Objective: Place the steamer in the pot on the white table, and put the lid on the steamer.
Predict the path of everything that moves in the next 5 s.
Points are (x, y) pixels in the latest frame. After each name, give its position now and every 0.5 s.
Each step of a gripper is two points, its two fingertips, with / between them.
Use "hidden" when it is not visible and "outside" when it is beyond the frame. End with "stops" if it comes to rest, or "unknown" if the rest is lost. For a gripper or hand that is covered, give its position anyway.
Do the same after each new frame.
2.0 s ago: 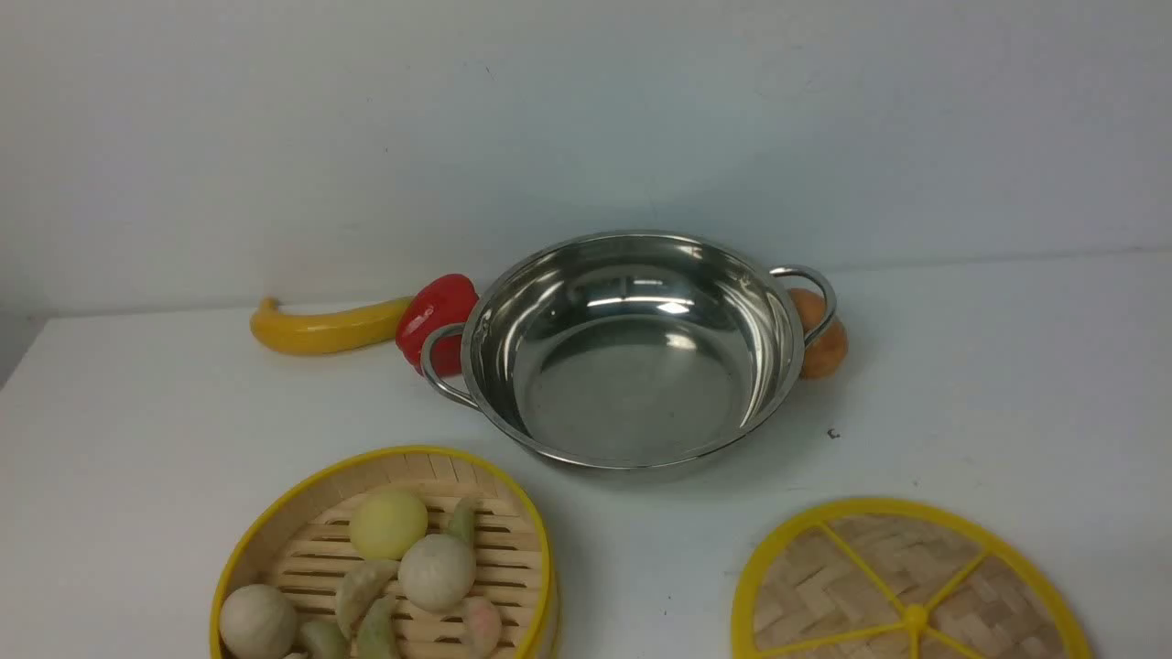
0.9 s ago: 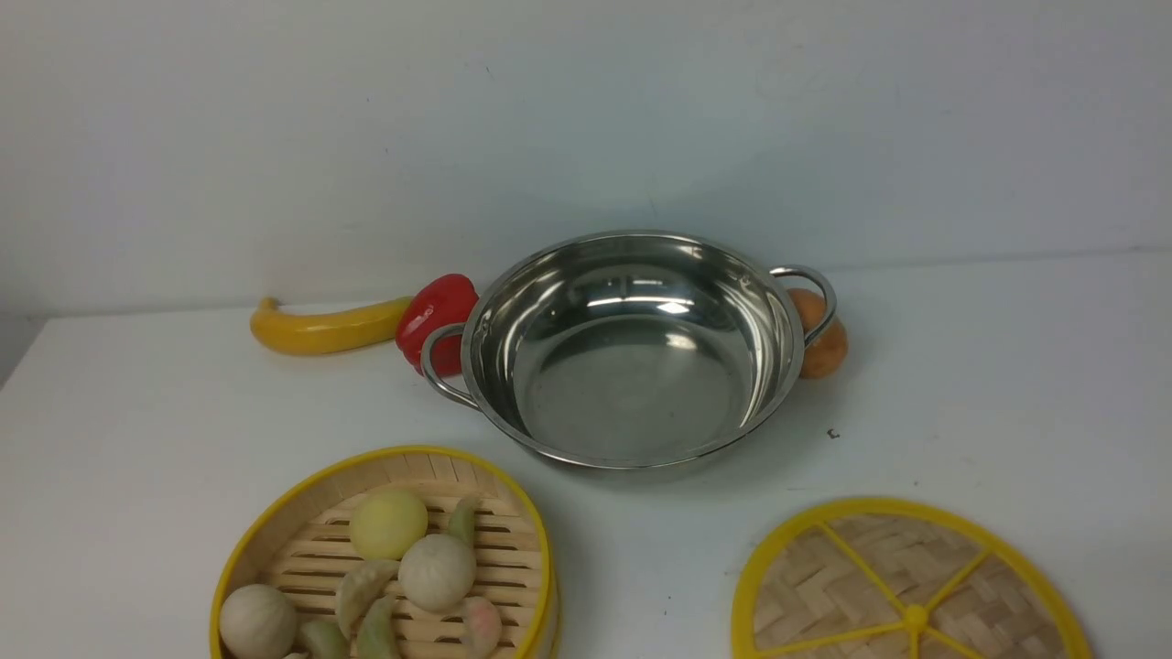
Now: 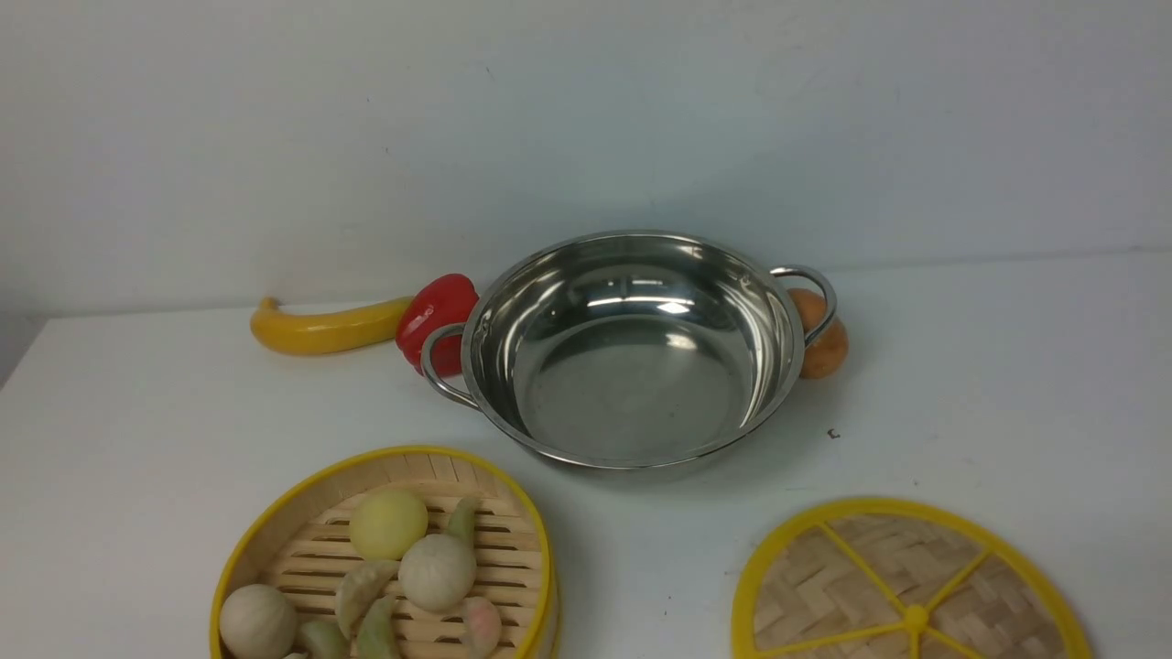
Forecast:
robot's left gripper: outside outside outside outside outside outside/(13, 532) (104, 517)/(165, 527) (193, 501)/(241, 519) (205, 457)/(241, 483) (235, 474)/(266, 496) (259, 503)/(296, 527)

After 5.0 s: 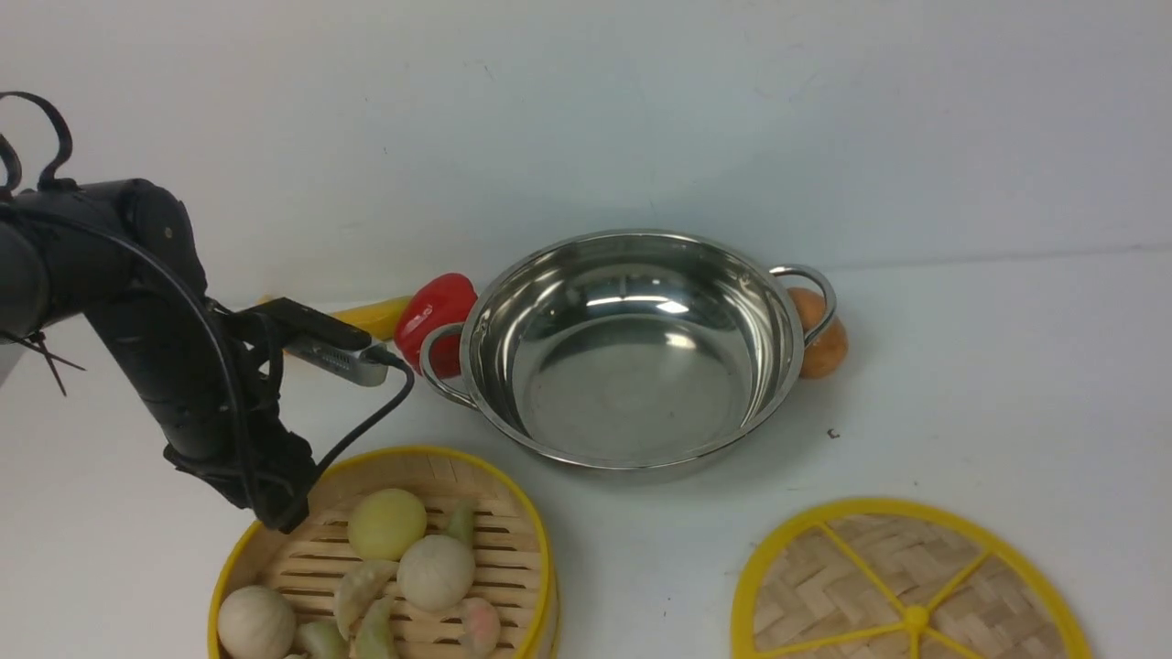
bamboo steamer with dumplings: (385, 577) (385, 577) (374, 578) (352, 575) (362, 546) (383, 515) (425, 433) (501, 323) (566, 304) (575, 285) (588, 301)
robot's left gripper: (259, 503)/(296, 527) (272, 525)/(293, 538) (271, 530)/(277, 534) (255, 516)/(261, 520) (267, 458)/(272, 463) (262, 416)/(268, 422) (285, 365)/(292, 369) (401, 229)/(408, 233) (462, 232)/(469, 236) (472, 211)/(478, 214) (496, 235)/(501, 238)

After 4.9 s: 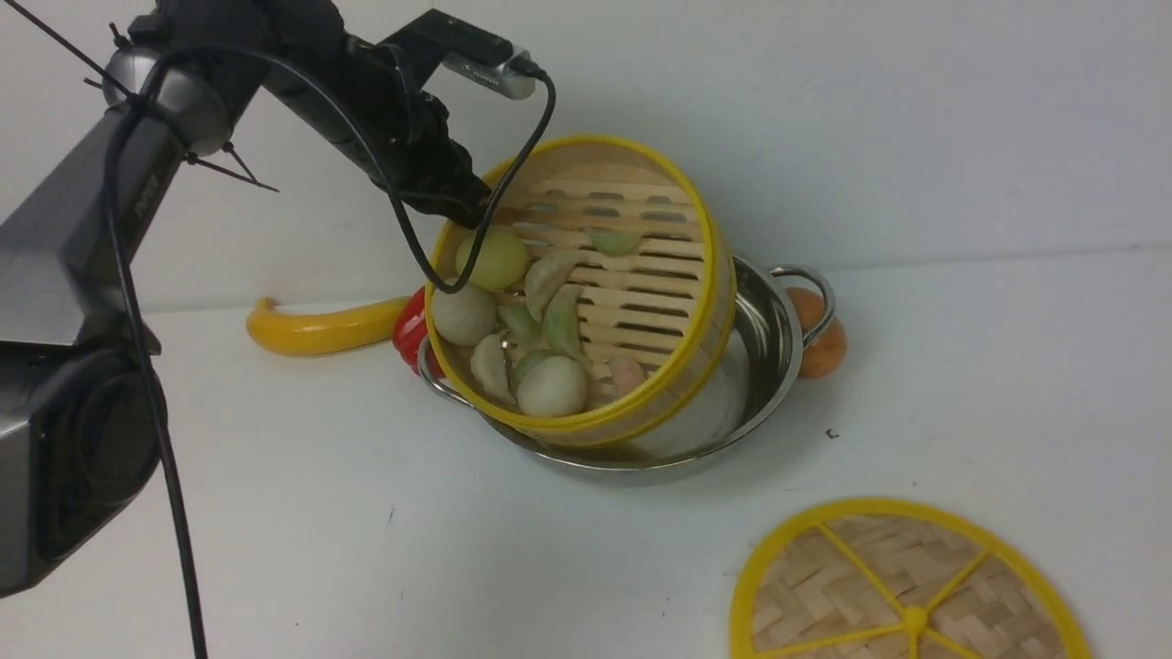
bamboo steamer with dumplings: (580, 291) (617, 342) (620, 352) (624, 362) stops
stainless steel pot: (632, 351) (621, 366) stops
robot's left gripper: (481, 220)/(487, 224) (525, 276)/(530, 279) (520, 287)/(525, 291) (537, 282)/(543, 287) (523, 264)/(556, 290) (483, 117)/(502, 128) outside outside outside (170, 300)/(185, 302) (16, 617)/(39, 615)

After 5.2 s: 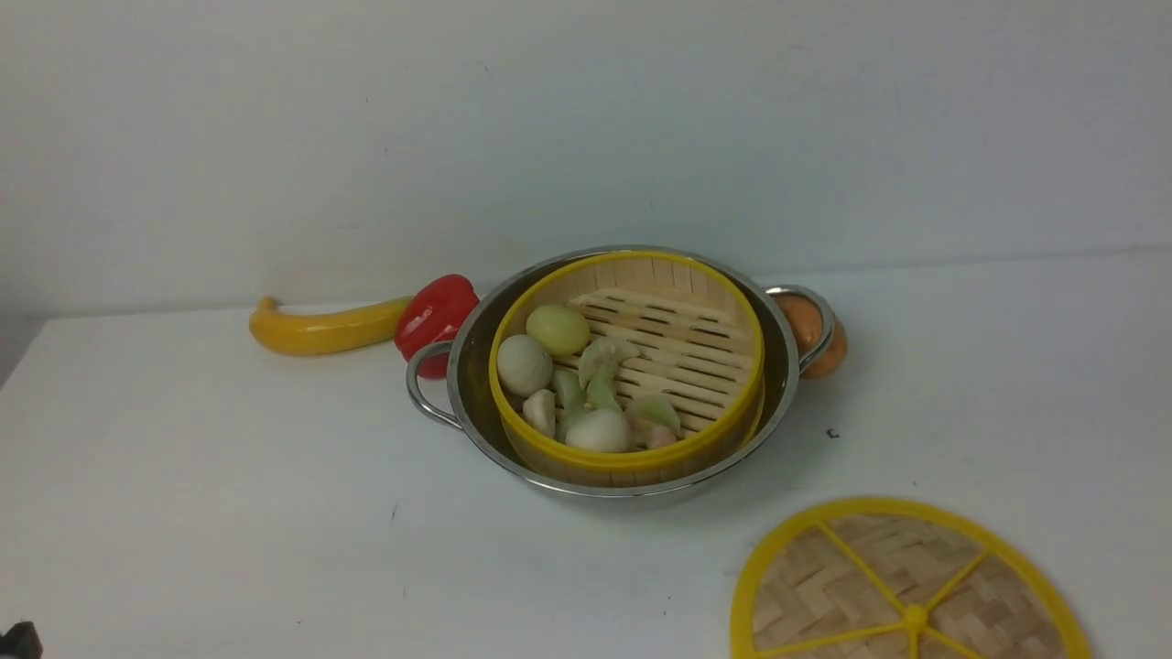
robot's left gripper: outside/(24, 641) outside outside outside outside outside stops
robot's right gripper: outside outside outside outside outside outside outside outside (1132, 544)/(1169, 532) (1027, 571)/(1067, 550) (886, 579)/(933, 549)

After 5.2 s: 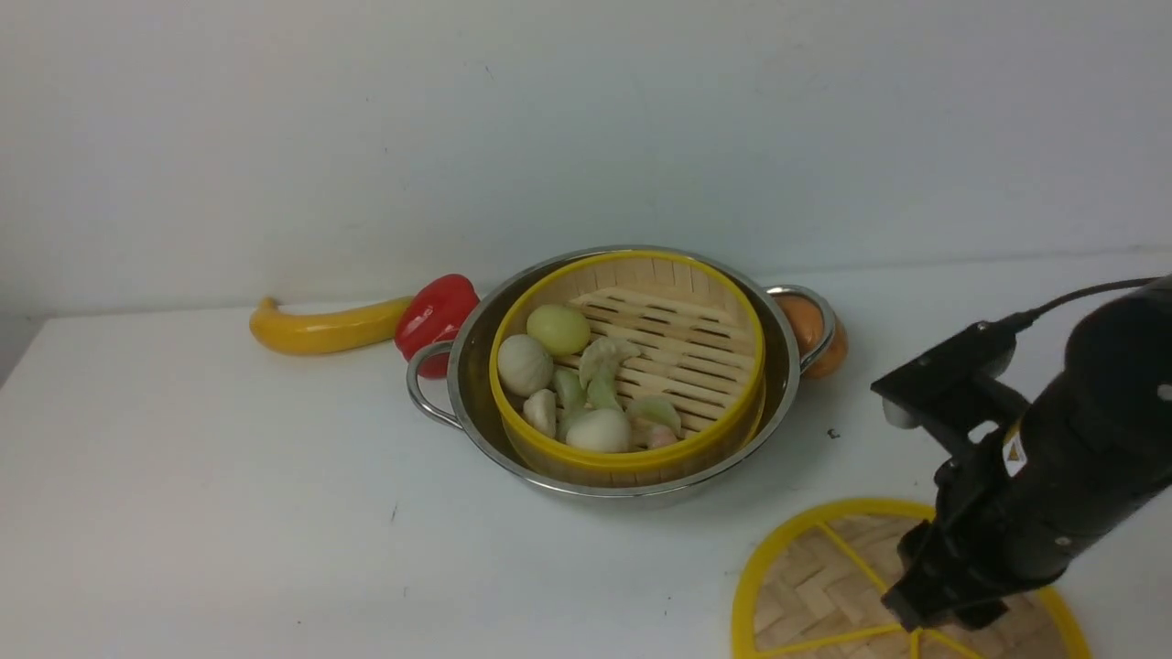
woven lid with yellow rim: (916, 626) (916, 626) (916, 626) (960, 546) (918, 457) (746, 356) (640, 298) (635, 306) (629, 314) stops
robot's right gripper: (887, 578)/(931, 554) (867, 600)/(909, 577) (878, 608)/(897, 598) (930, 546)/(949, 534) (888, 322)/(908, 312) (726, 227)/(742, 218) (636, 241)/(651, 231) (624, 265)/(638, 255) (623, 264)/(637, 253) (613, 262)/(627, 251) (635, 273)/(648, 262)

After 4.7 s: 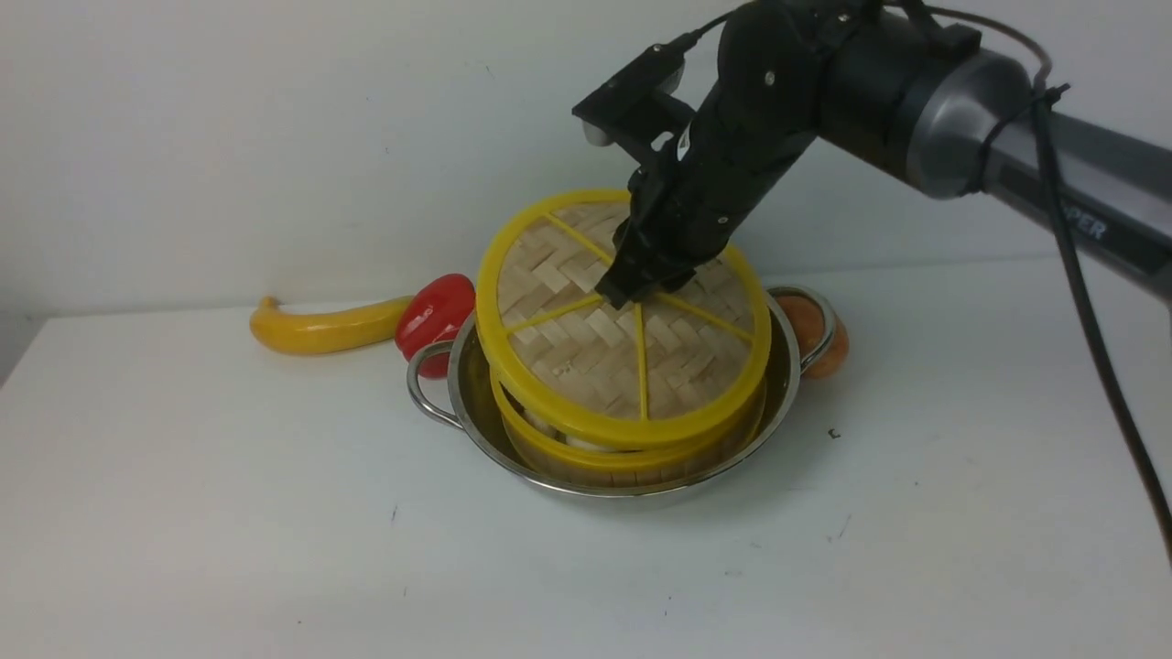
woven lid with yellow rim: (623, 320) (626, 318) (624, 335) (623, 337) (624, 340) stops
robot's right gripper: (617, 264)/(631, 253) (618, 265)/(633, 254) (614, 282)/(628, 272) (605, 282)/(619, 272) (594, 293)/(608, 283) (606, 284)/(620, 274) (604, 291)/(618, 282) (597, 292)/(627, 271) (586, 223)/(638, 188) outside outside

